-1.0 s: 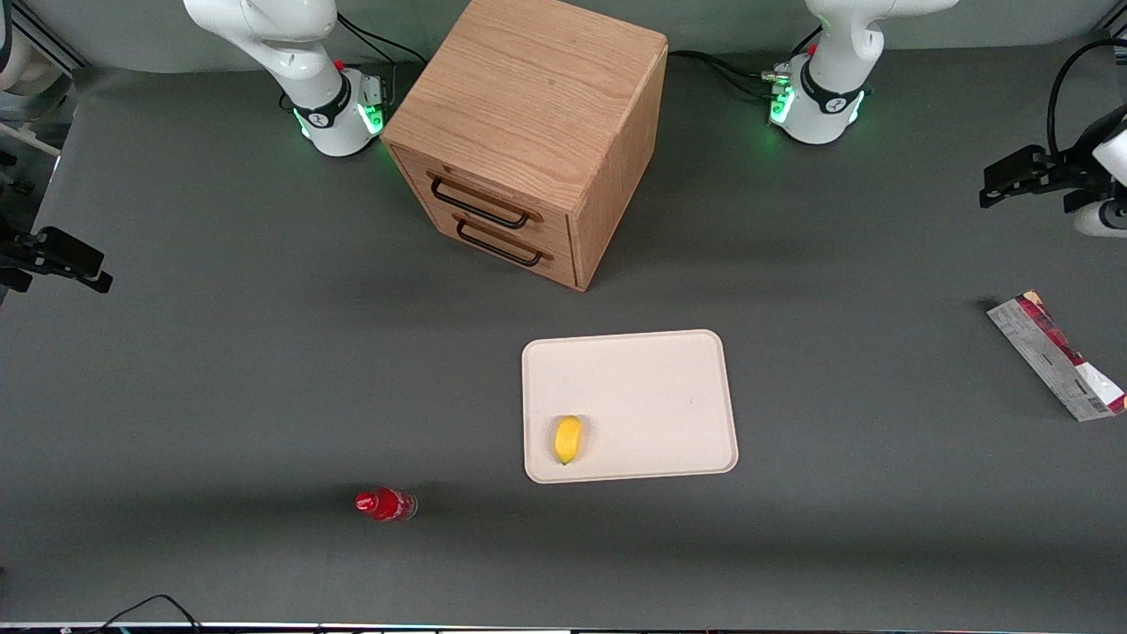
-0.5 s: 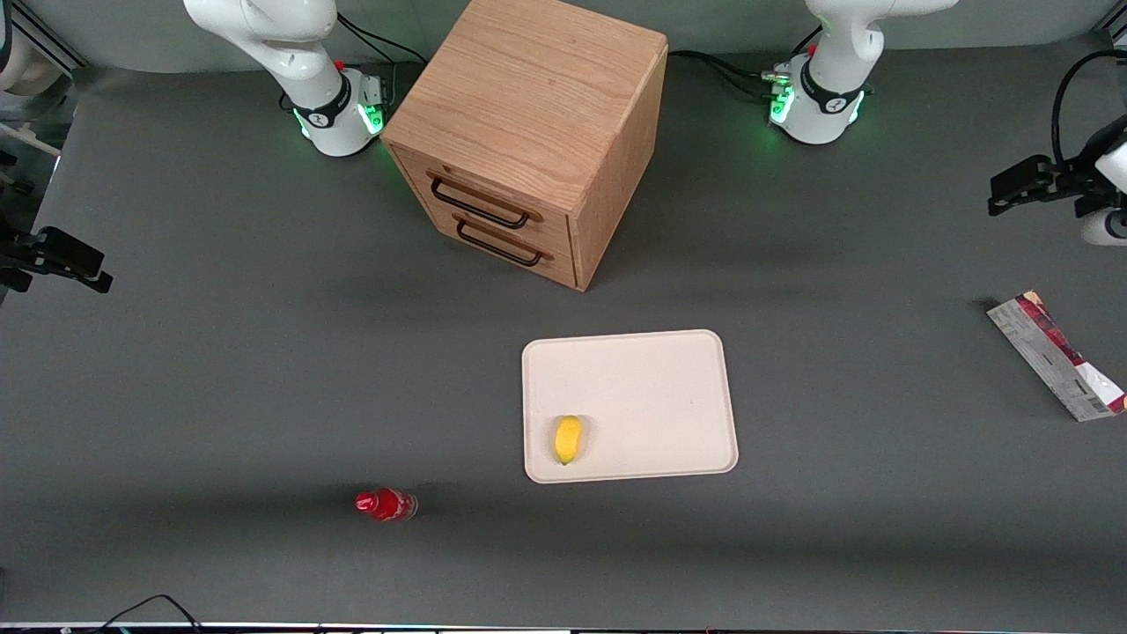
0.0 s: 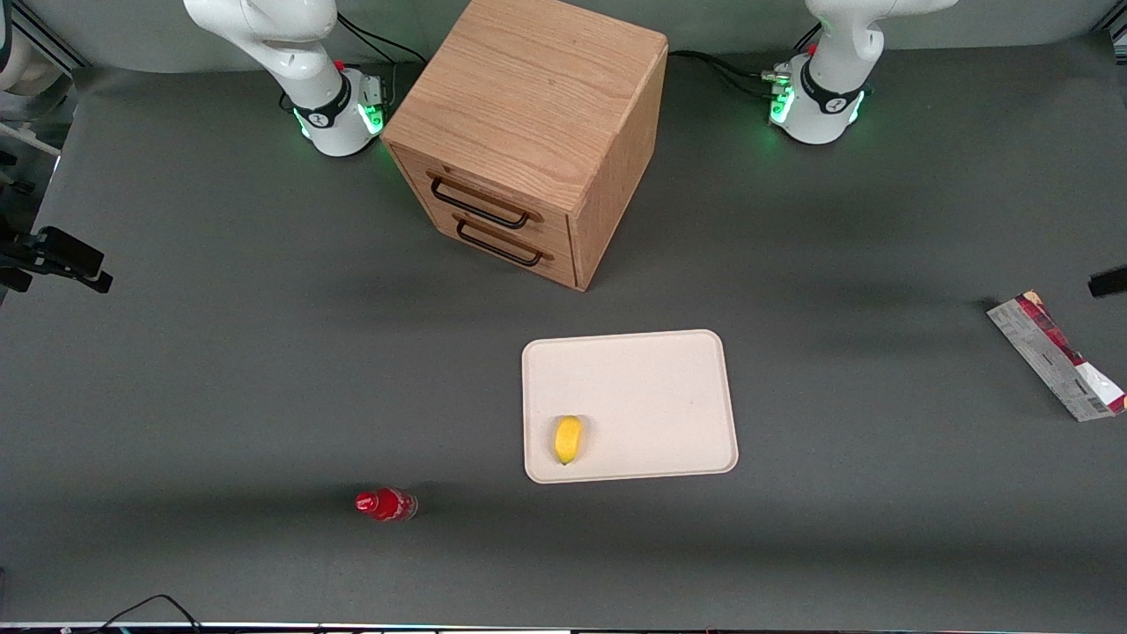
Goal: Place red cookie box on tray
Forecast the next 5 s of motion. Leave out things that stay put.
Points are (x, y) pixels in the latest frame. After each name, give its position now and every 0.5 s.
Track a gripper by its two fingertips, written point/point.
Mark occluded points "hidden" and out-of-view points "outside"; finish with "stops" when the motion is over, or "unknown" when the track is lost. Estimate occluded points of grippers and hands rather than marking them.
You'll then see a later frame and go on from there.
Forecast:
red cookie box: (1057, 356) (1057, 356) (1057, 356) (1062, 356) (1076, 352) (1109, 338) (979, 333) (883, 345) (814, 370) (745, 395) (713, 405)
gripper: (1096, 291)/outside (1072, 359)/outside (1049, 378)/(1105, 367) (1058, 376)/(1074, 372) (1072, 372)/(1079, 370) (1108, 364)/(1117, 362) (994, 361)/(1002, 359) (817, 389)/(825, 388) (721, 425)/(727, 424) (704, 426)/(727, 422) (750, 406)/(805, 393)

